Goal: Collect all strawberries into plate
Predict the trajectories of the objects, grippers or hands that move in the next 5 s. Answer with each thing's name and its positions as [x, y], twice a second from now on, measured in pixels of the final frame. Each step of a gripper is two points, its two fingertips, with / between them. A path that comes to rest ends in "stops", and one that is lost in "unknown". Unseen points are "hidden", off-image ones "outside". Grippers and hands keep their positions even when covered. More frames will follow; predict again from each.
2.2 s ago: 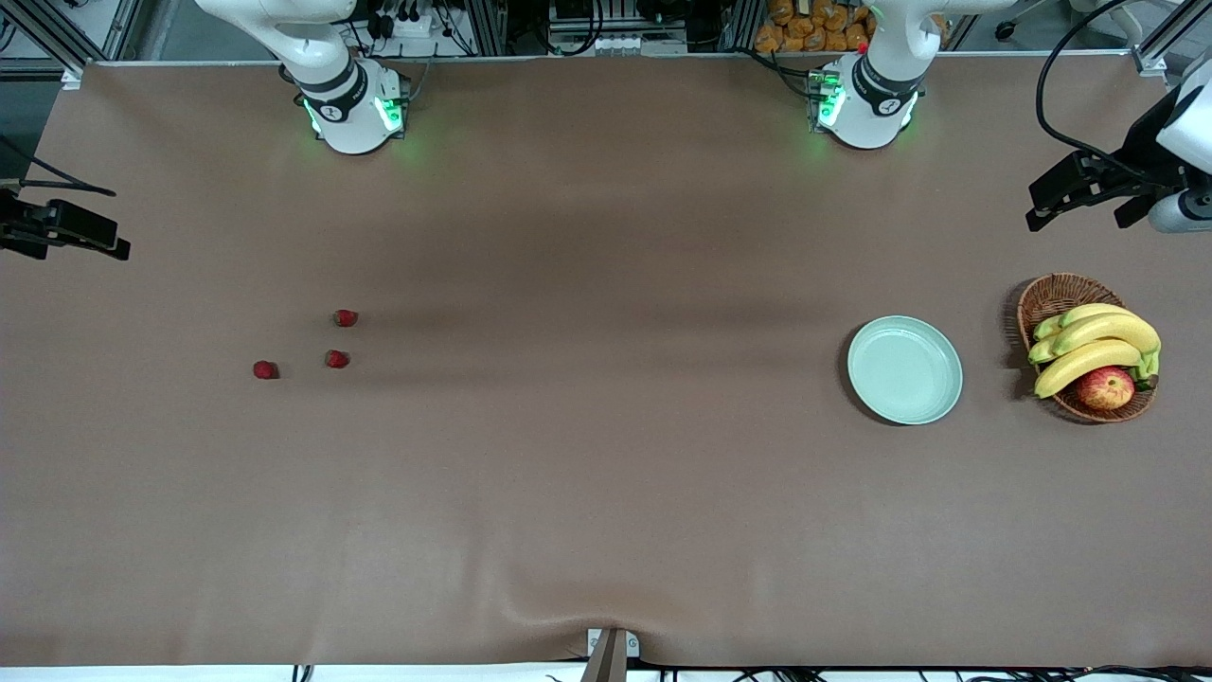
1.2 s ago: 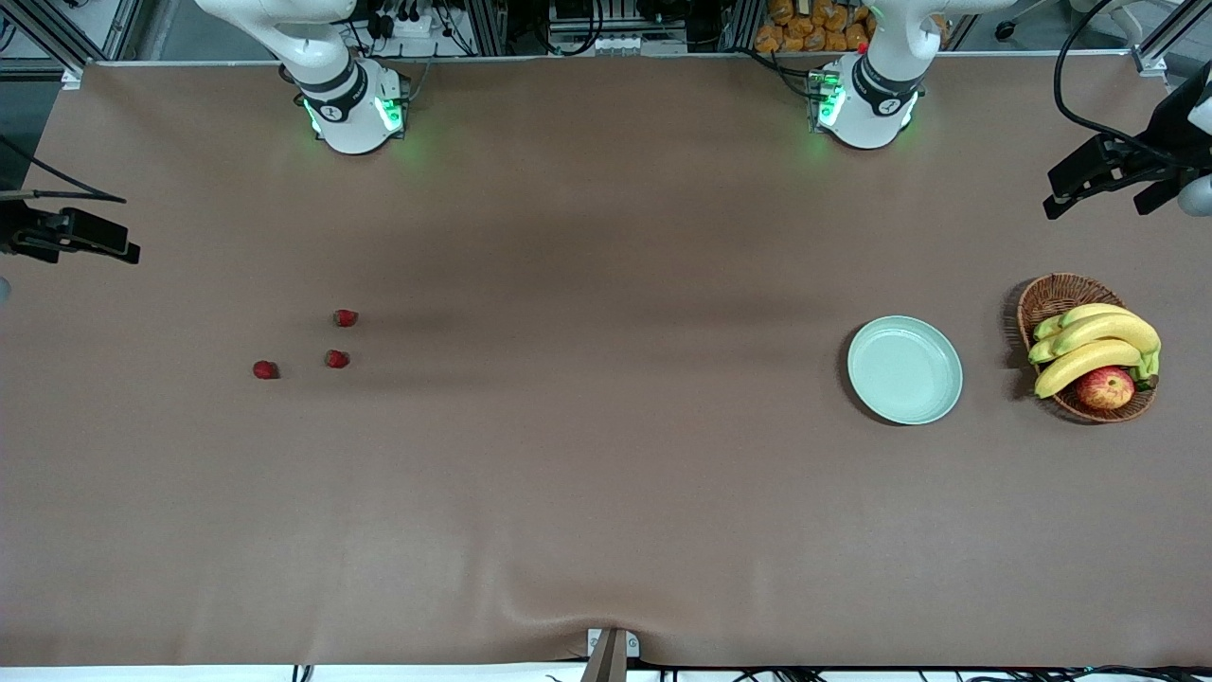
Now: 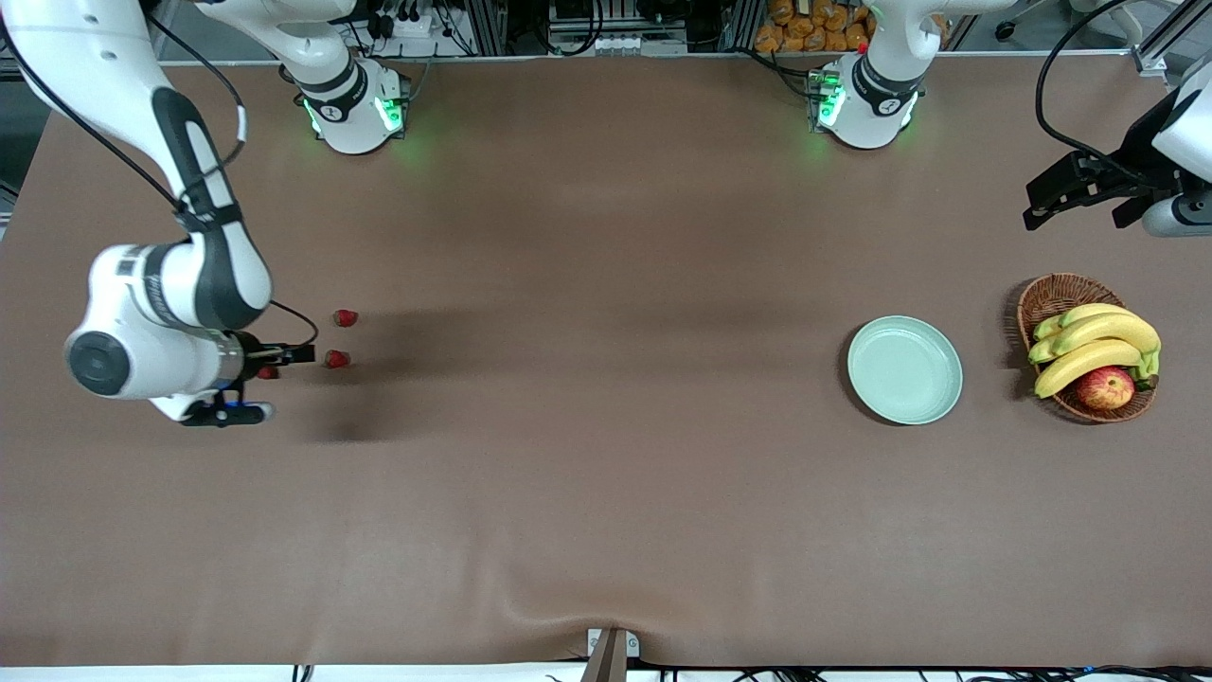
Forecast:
red strawberry: [337, 358] [337, 358] hidden hidden hidden hidden hidden hidden [617, 358] [617, 358] hidden
robot's left gripper: [1028, 225]/[1114, 220] [1027, 226]/[1112, 221] [1018, 227]/[1104, 223] [1015, 227]/[1100, 223] [979, 230]/[1063, 230] [874, 266]/[949, 262] [805, 299]/[868, 291] [732, 319]/[783, 299] [647, 347]/[682, 313] [615, 371]/[638, 332] [622, 370]/[639, 337]
robot's right gripper: [260, 355]/[311, 353] [299, 363]/[344, 361] [318, 361]/[350, 360] [329, 359]/[346, 358] [394, 391]/[411, 389] [554, 355]/[571, 355] [603, 335]/[620, 335] [584, 346]/[622, 347] [465, 376]/[504, 388] [345, 335]/[393, 341] [326, 314]/[375, 317]

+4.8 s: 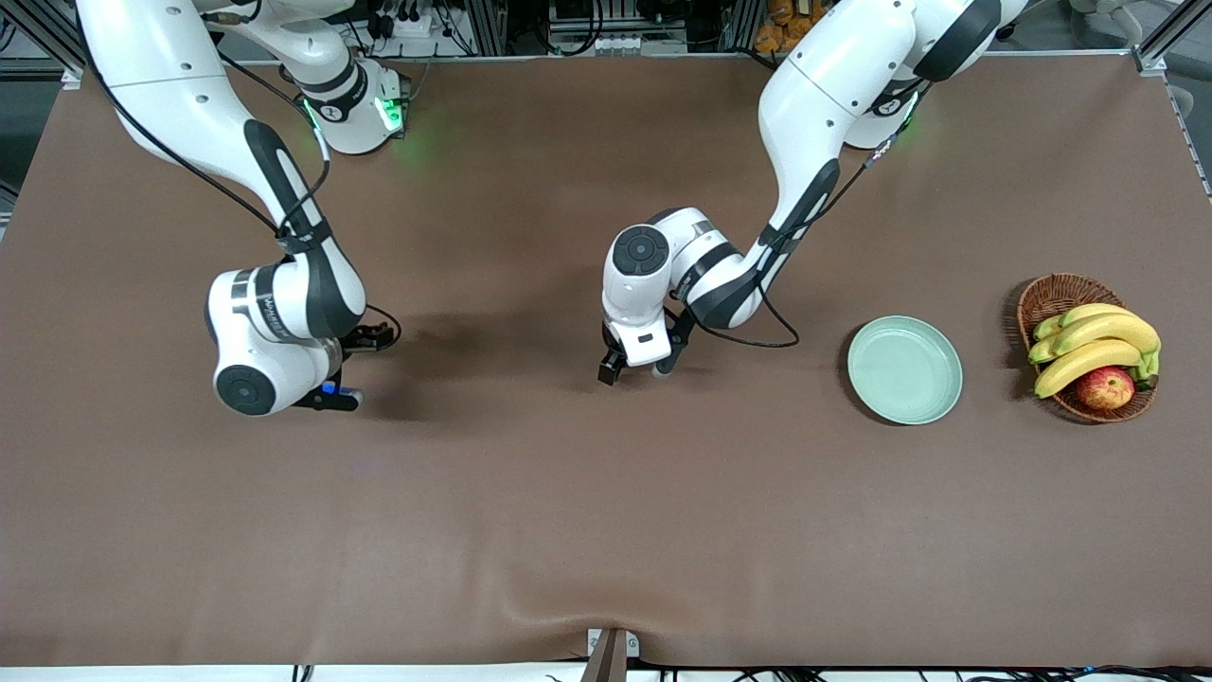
red strawberry: hidden hidden [350, 320] [350, 320] [360, 325] [464, 332] [592, 330] [636, 340] [642, 343] hidden hidden
robot's left gripper: [619, 373]/[639, 334] [620, 366]/[635, 337] [628, 371]/[637, 358] [710, 386]/[724, 373] [851, 377]/[869, 369] [898, 369]/[916, 365] [889, 375]/[934, 367] [800, 370]/[849, 352] [691, 364]/[735, 338] [628, 359]/[664, 328] [641, 348]/[670, 318]
robot's right gripper: [334, 321]/[383, 325] [314, 315]/[361, 315] [316, 317]/[354, 317] [329, 320]/[354, 319] [338, 320]/[354, 320] [452, 340]/[467, 341] [596, 327]/[611, 329] [614, 342]/[636, 347] [528, 374]/[564, 390] [341, 398]/[385, 410] [258, 394]/[304, 394]

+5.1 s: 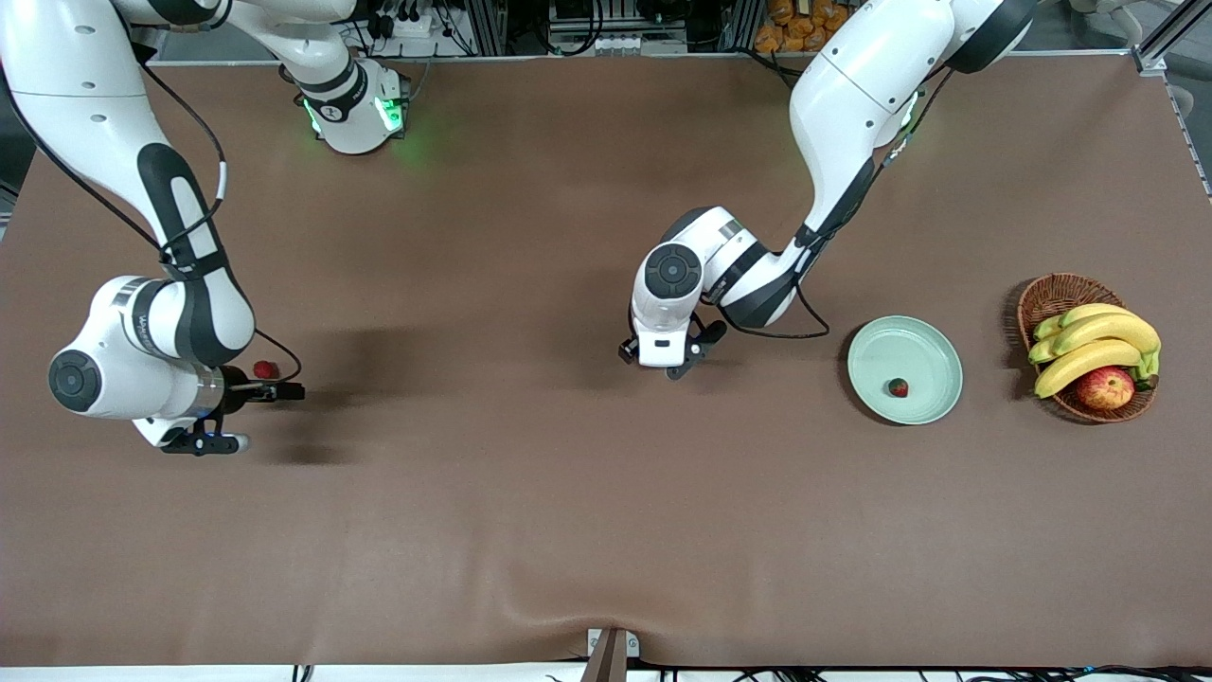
red strawberry: [265, 369] [265, 369] [262, 368] [263, 372] [343, 386] [516, 354] [593, 351] [609, 380] [610, 383] [614, 392] hidden
robot's left gripper: [642, 348]/[671, 318] [645, 345]/[668, 322] [646, 344]/[656, 333] [696, 362]/[707, 350] [825, 363]/[841, 354] [882, 352]/[902, 345] [864, 360]/[914, 343] [744, 366]/[790, 341] [642, 377]/[687, 354] [604, 395]/[644, 369] [604, 392]/[640, 368]
robot's right gripper: [253, 393]/[300, 393] [237, 386]/[285, 381] [246, 379]/[278, 375] [258, 373]/[273, 371] [340, 397]/[356, 396] [527, 356]/[541, 359] [596, 356]/[608, 360] [573, 374]/[598, 387] [454, 387]/[495, 406] [285, 349]/[336, 364] [132, 297]/[195, 300]

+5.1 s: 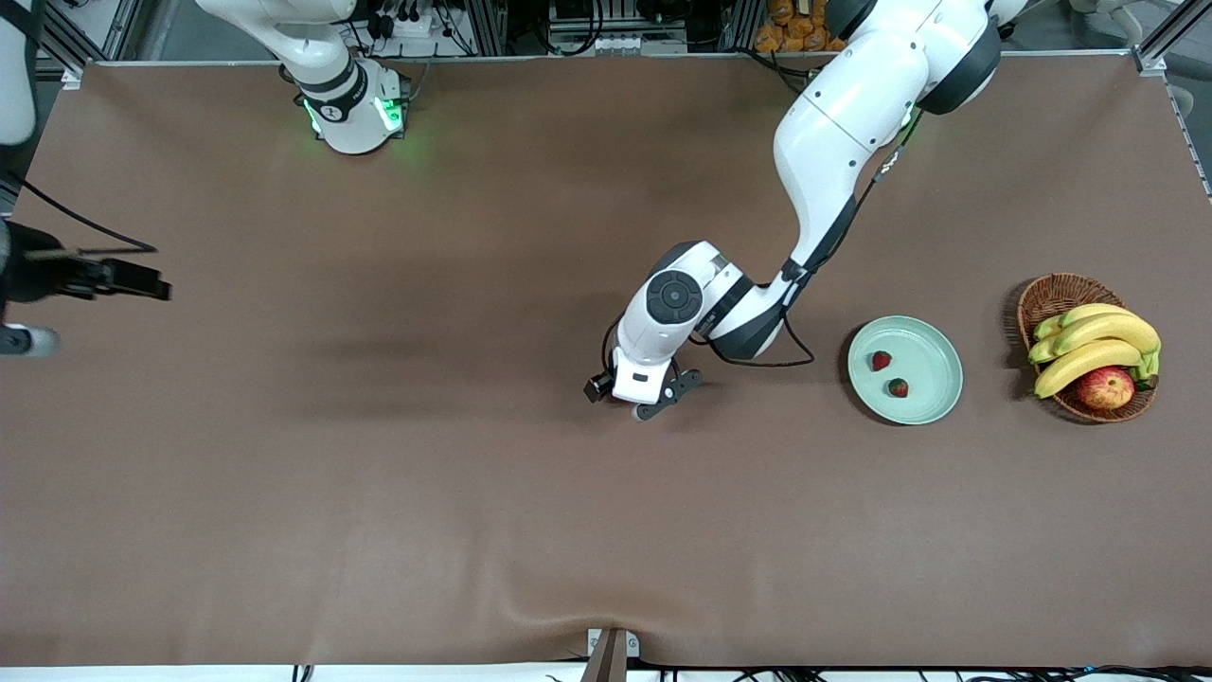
robot's left gripper: [605, 392]/[639, 368] [605, 389]/[633, 370] [613, 390]/[628, 380] [637, 414]/[652, 403] [750, 385]/[768, 375] [854, 359]/[874, 352] [891, 360]/[911, 355] [903, 364]/[942, 357] [901, 375]/[962, 368] [949, 337]/[1025, 326] [982, 269]/[1069, 256]
robot's right gripper: [98, 292]/[166, 292] [52, 280]/[129, 278] [76, 284]/[148, 282] [79, 283]/[150, 283] [82, 281]/[153, 281] [87, 276]/[157, 275] stops

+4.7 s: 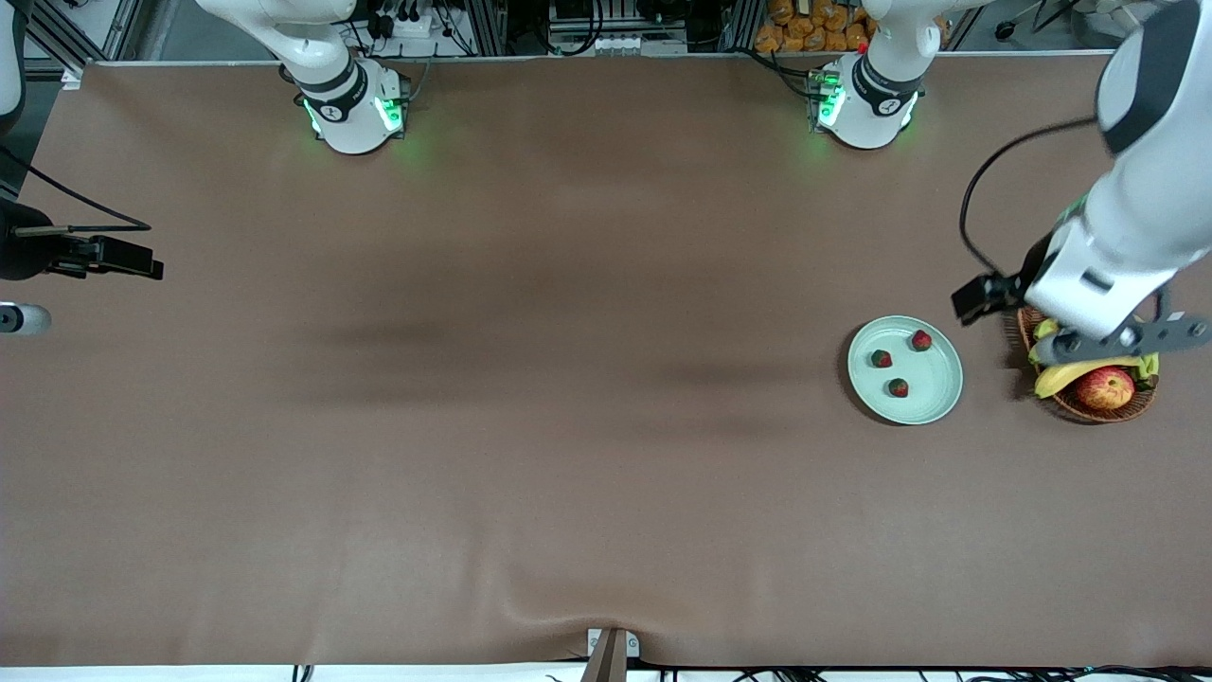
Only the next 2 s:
robot's left gripper: [965, 319]/[1046, 307] [1014, 256]/[1103, 246] [1047, 240]/[1138, 235] [1052, 237]/[1143, 232] [1039, 229]/[1128, 227]

